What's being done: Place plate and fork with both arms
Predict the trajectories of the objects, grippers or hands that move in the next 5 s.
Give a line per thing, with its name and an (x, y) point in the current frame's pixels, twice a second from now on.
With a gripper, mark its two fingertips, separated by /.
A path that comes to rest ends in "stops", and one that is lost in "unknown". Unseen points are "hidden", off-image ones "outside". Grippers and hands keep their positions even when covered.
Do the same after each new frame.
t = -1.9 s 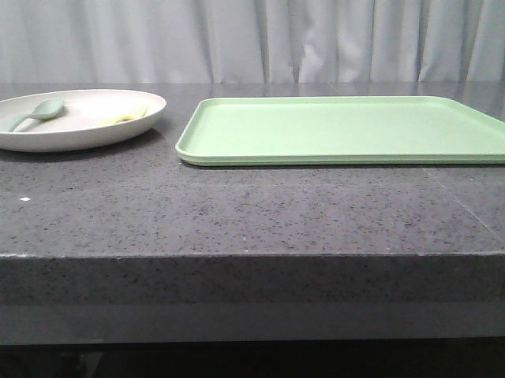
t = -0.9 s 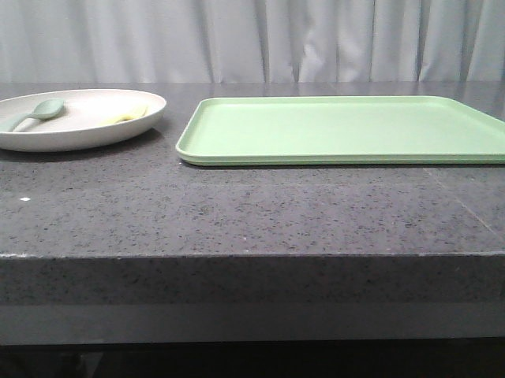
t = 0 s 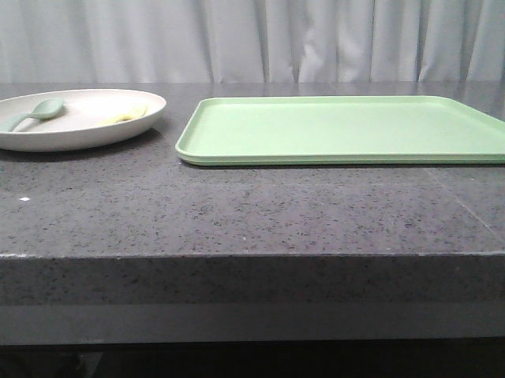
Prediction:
pale pink plate: (72, 120) (72, 120) (72, 120) (72, 120) (72, 120) (72, 120) (72, 120) (72, 120) (67, 120) (118, 97) (180, 70)
green spoon: (34, 115) (34, 115) (34, 115) (34, 115) (34, 115) (34, 115) (34, 115) (34, 115) (32, 113) (81, 92) (142, 68)
yellow fork: (122, 118) (122, 118) (122, 118) (122, 118) (122, 118) (122, 118) (122, 118) (122, 118) (115, 119) (166, 96) (230, 69)
robot's left gripper: outside outside outside outside outside outside outside outside outside (6, 103)/(7, 102) (91, 76)/(93, 74)

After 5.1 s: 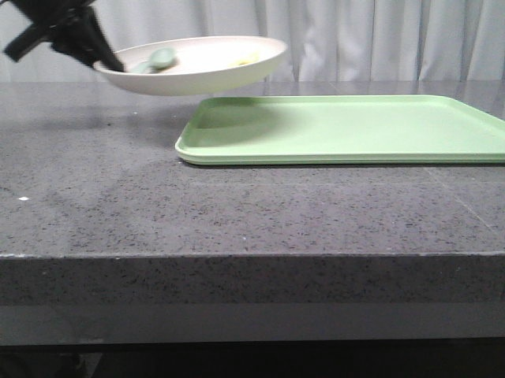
pale pink plate: (191, 65) (281, 87) (344, 111) (354, 113) stops
green spoon: (153, 64) (234, 84) (290, 107) (300, 108) stops
yellow fork: (241, 64) (322, 89) (378, 114) (387, 115) stops
robot's left gripper: (115, 70)/(117, 68) (198, 88)/(200, 87) (260, 111)/(262, 109) (254, 109)/(276, 96) (192, 13)/(219, 8) outside outside outside outside stops
robot's right gripper: outside outside outside outside outside outside outside (441, 17)/(475, 17) (404, 61)/(431, 63) (379, 81)/(403, 84) (376, 108)/(399, 111)

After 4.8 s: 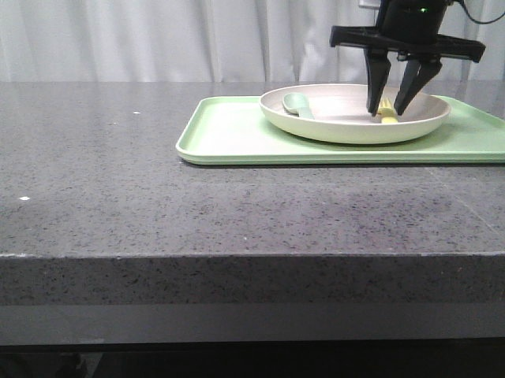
yellow fork: (387, 115) (387, 115) (389, 107) (393, 94) (470, 36) (484, 109) (481, 128) stops
robot's right gripper: (376, 101)/(400, 104) (379, 109)/(396, 111) (381, 109)/(394, 111) (384, 87)/(398, 88) (487, 16)/(503, 17) (478, 106)/(493, 108) (470, 119)/(494, 122) (481, 65)/outside outside outside outside

